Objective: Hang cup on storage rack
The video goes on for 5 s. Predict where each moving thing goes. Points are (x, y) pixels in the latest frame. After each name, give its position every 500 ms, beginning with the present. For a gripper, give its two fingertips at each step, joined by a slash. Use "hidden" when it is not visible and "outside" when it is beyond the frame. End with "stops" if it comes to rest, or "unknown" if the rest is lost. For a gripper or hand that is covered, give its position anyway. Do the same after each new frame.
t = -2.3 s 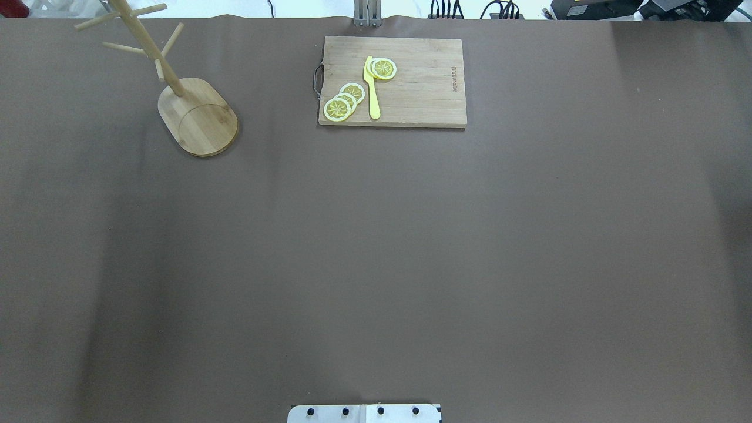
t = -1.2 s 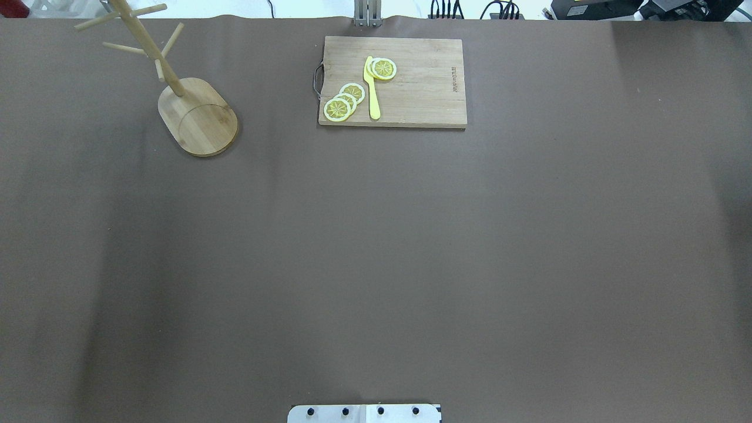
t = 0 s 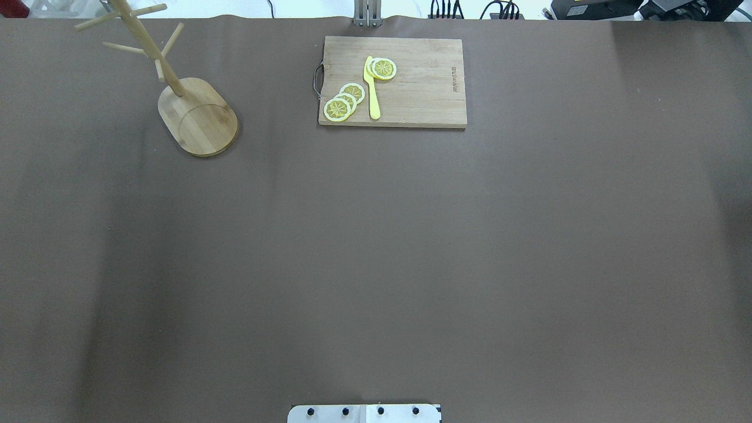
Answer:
blue mug with yellow interior: hidden (751, 180) (714, 162) (643, 159) (540, 169) (451, 203) (379, 233) (365, 245) stops
robot's left gripper: outside outside outside outside outside outside outside outside outside outside outside/(18, 133)
robot's right gripper: outside outside (740, 154)/(742, 154) (669, 151)/(671, 151) (555, 163)/(557, 163) (445, 204)/(448, 204) (397, 236)/(400, 237) (386, 247)/(388, 248) (368, 240)/(386, 248) (389, 203)/(435, 223) (493, 171)/(540, 188)

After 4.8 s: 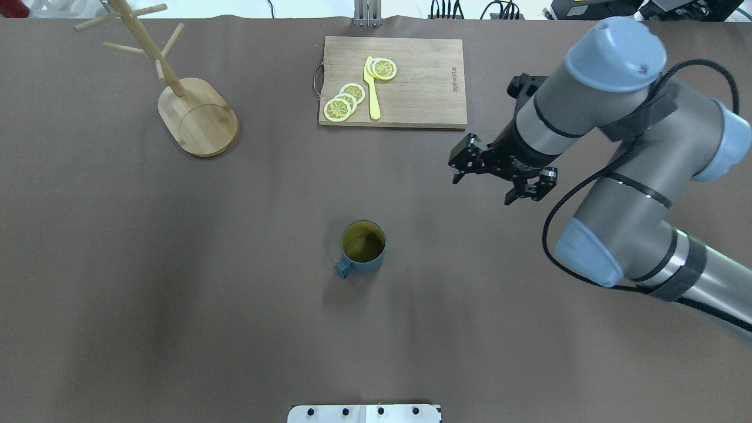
robot's left gripper: outside (62, 113)/(83, 128) (157, 127)/(183, 149) (234, 167)/(263, 191) (282, 220)/(314, 247) (304, 234)/(339, 262) (315, 240)/(350, 267) (321, 245)/(354, 271) (327, 247)/(357, 272) (330, 250)/(355, 271) (333, 252)/(352, 269)
robot's right gripper: (452, 182)/(499, 201) (564, 161)/(611, 175) (649, 165)/(698, 173) (725, 163)/outside (744, 164)/outside outside outside stops

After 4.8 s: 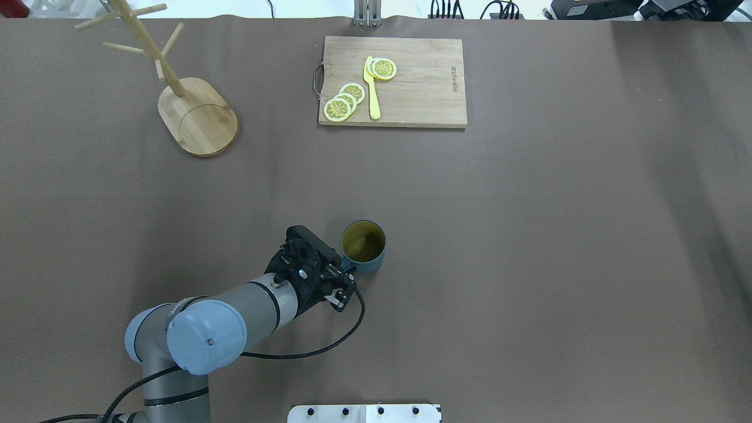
blue mug with yellow interior: (362, 248) (362, 248) (360, 233) (358, 217) (328, 163) (290, 116) (254, 85) (228, 80) (218, 70) (217, 54) (217, 37)
robot's left gripper: (333, 252)/(353, 269) (336, 254)/(351, 267) (345, 261)/(353, 268) (336, 229)/(344, 234) (311, 177)/(320, 180) (275, 128)/(284, 129) (230, 94)/(238, 94) (204, 91)/(210, 89) (190, 79)/(196, 75) (194, 65)/(199, 58) (186, 38)/(188, 29)

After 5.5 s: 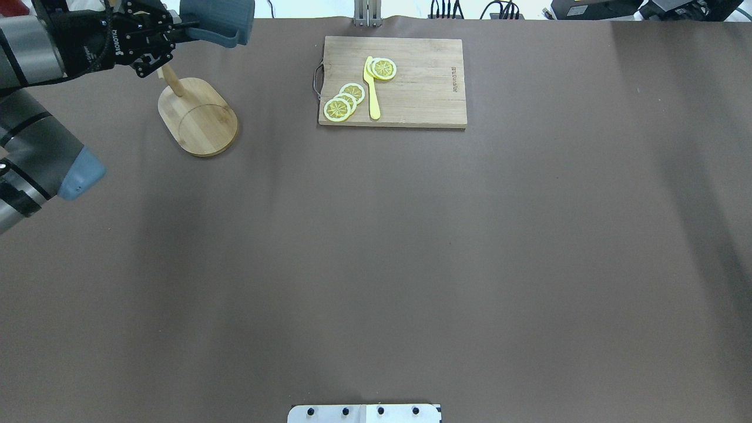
blue mug with yellow interior: (217, 19) (210, 14) (202, 11) (195, 15) (192, 15) (184, 17) (176, 19) (167, 21) (164, 22) stops
robot's left gripper: (198, 33)/(197, 22) (197, 32)/(194, 21) (186, 29)/(181, 17) (181, 33)/(176, 22) (179, 33)/(173, 22) (169, 26)/(162, 14) (158, 30)/(151, 18) (153, 34)/(145, 23) (149, 38)/(141, 26) stops

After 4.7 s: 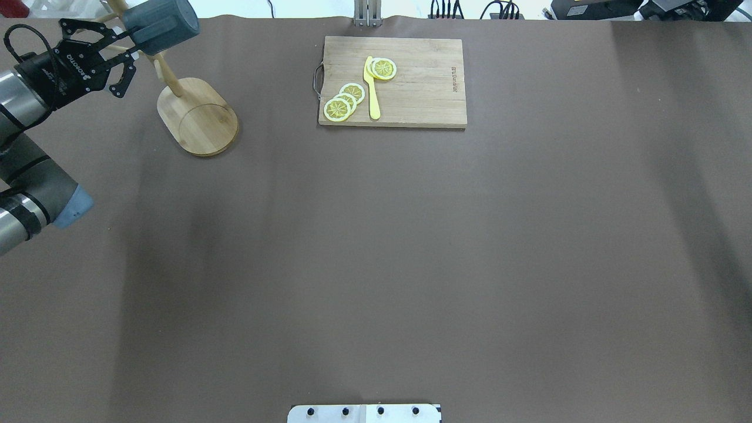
robot's left gripper: (148, 40)/(140, 29) (145, 42)/(137, 31) (144, 54)/(125, 26) (126, 70)/(97, 29) (89, 76)/(55, 32) (45, 68)/(20, 30) (2, 51)/(5, 28) outside outside outside outside

